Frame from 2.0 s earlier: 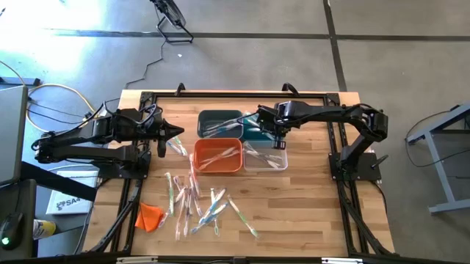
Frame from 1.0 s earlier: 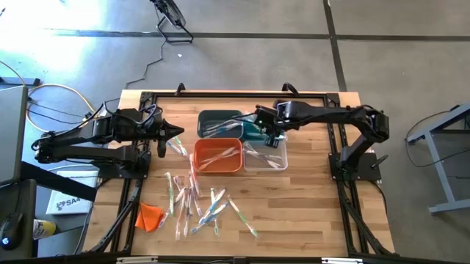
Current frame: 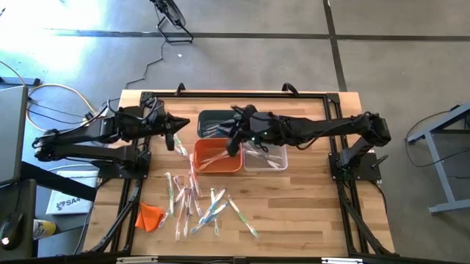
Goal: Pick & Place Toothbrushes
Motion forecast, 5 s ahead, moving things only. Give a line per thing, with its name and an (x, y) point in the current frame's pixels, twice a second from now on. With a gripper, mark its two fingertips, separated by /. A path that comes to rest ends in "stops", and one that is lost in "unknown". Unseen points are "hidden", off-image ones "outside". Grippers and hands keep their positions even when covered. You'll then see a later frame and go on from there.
robot's left gripper: (190, 120)/(190, 120) (199, 128)/(199, 128) (199, 128)/(199, 128) (199, 132)/(199, 132) (198, 133)/(198, 133) (197, 134)/(197, 134) (196, 136)/(196, 136) stops
robot's right gripper: (219, 128)/(221, 125) (224, 151)/(226, 147) (227, 176)/(227, 176) (231, 209)/(231, 209) (240, 224)/(240, 224) (246, 219)/(246, 219) (251, 212)/(252, 212) (246, 214)/(246, 214) (245, 209)/(245, 209) (245, 212)/(246, 208) (248, 209)/(249, 203)

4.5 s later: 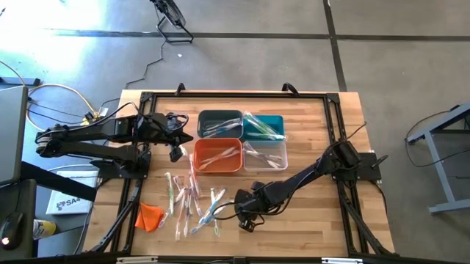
green wrapped toothbrush: (245, 216) (245, 216) (245, 216) (246, 213) (253, 182) (260, 146) (271, 127) (277, 125) (274, 128) stops
robot's left gripper: (193, 138)/(193, 138) (193, 138)/(193, 138) (193, 138)/(193, 138) (192, 139)/(192, 139) (191, 139)/(191, 139) (194, 137)/(194, 137) (197, 133)/(197, 133) (197, 122)/(197, 122) stops
robot's right gripper: (245, 212)/(246, 208) (248, 209)/(249, 203) (248, 209)/(250, 205) (251, 208)/(251, 207) (254, 184)/(255, 184) (258, 143)/(259, 143) (271, 131)/(271, 130) (274, 124)/(274, 123) (272, 131)/(272, 131) (270, 130)/(270, 127) (273, 128)/(273, 125)

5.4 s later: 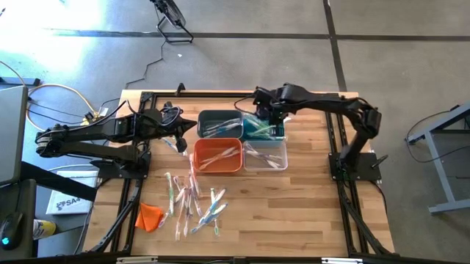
robot's left gripper: (197, 122)/(197, 122) (197, 123)/(197, 123) (199, 134)/(199, 135) (198, 152)/(198, 152) (200, 159)/(200, 159) (214, 183)/(214, 183) (211, 194)/(211, 194) (208, 207)/(208, 207) (209, 200)/(213, 205) (211, 203)/(216, 209) (210, 206)/(215, 211)
robot's right gripper: (274, 120)/(274, 118) (254, 121)/(254, 119) (239, 131)/(240, 129) (239, 148)/(239, 148) (246, 158)/(246, 157) (248, 160)/(248, 160) (251, 161)/(251, 161) (255, 162)/(255, 162) stops

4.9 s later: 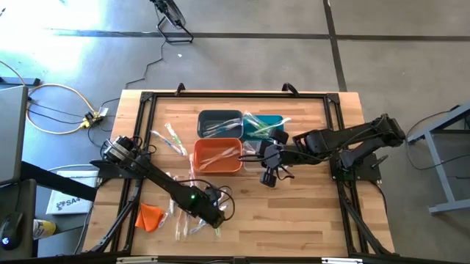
blue wrapped toothbrush: (213, 206) (214, 206) (216, 201) (217, 181) (216, 139) (220, 126) (222, 119) (222, 123) (222, 127) stops
robot's left gripper: (210, 206)/(215, 211) (212, 209)/(213, 210) (213, 205)/(213, 206) (212, 182)/(213, 183) (215, 138)/(216, 139) (223, 115)/(224, 115) (221, 119)/(221, 120) (220, 122)/(220, 122) (218, 119)/(221, 124) (219, 127)/(220, 129) (218, 147)/(218, 147)
robot's right gripper: (256, 160)/(256, 160) (256, 160)/(256, 160) (258, 160)/(258, 160) (260, 164)/(260, 164) (255, 155)/(255, 155) (254, 145)/(254, 145) (254, 139)/(254, 139) (254, 139)/(254, 139) (254, 140)/(254, 140) (254, 143)/(254, 143) (255, 157)/(255, 157)

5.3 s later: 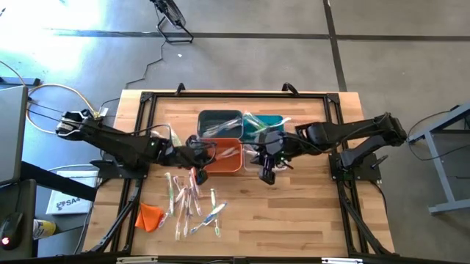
blue wrapped toothbrush: (209, 219) (209, 219) (209, 219) (209, 219) (209, 219) (209, 219) (208, 217) (207, 216) (211, 205) (215, 172) (219, 134)
robot's left gripper: (216, 160)/(216, 160) (212, 180)/(212, 180) (213, 199)/(213, 199) (212, 213)/(212, 213) (211, 216)/(212, 219) (209, 217)/(212, 223) (209, 217)/(211, 223) (207, 220)/(208, 221) (211, 206)/(211, 207) (219, 169)/(219, 169) (220, 132)/(220, 133)
robot's right gripper: (252, 162)/(252, 162) (249, 175)/(249, 175) (249, 176)/(249, 176) (249, 173)/(249, 173) (249, 173)/(249, 173) (249, 173)/(249, 173) (249, 173)/(249, 173) (253, 173)/(253, 173) (265, 176)/(265, 176) (266, 175)/(266, 175) (265, 167)/(265, 167)

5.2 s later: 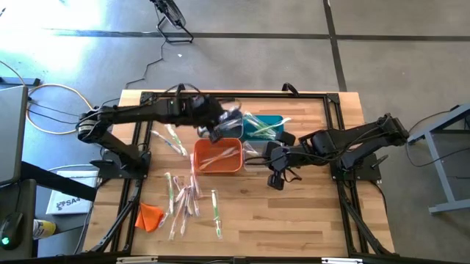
robot's left gripper: (220, 120)/(220, 120) (222, 109)/(223, 110) (224, 118)/(224, 119) (221, 120)/(221, 120) (220, 118)/(224, 124) (218, 131)/(219, 132) (215, 158)/(215, 159) (211, 179)/(211, 179) (213, 195)/(214, 195) (217, 197)/(216, 198) (221, 191)/(221, 191)
robot's right gripper: (264, 163)/(264, 163) (263, 157)/(263, 157) (263, 157)/(263, 157) (263, 157)/(263, 157) (263, 157)/(263, 157) (264, 159)/(264, 159) (264, 159)/(264, 159) (262, 163)/(262, 162) (257, 169)/(257, 169) (266, 187)/(266, 187) (269, 195)/(269, 195)

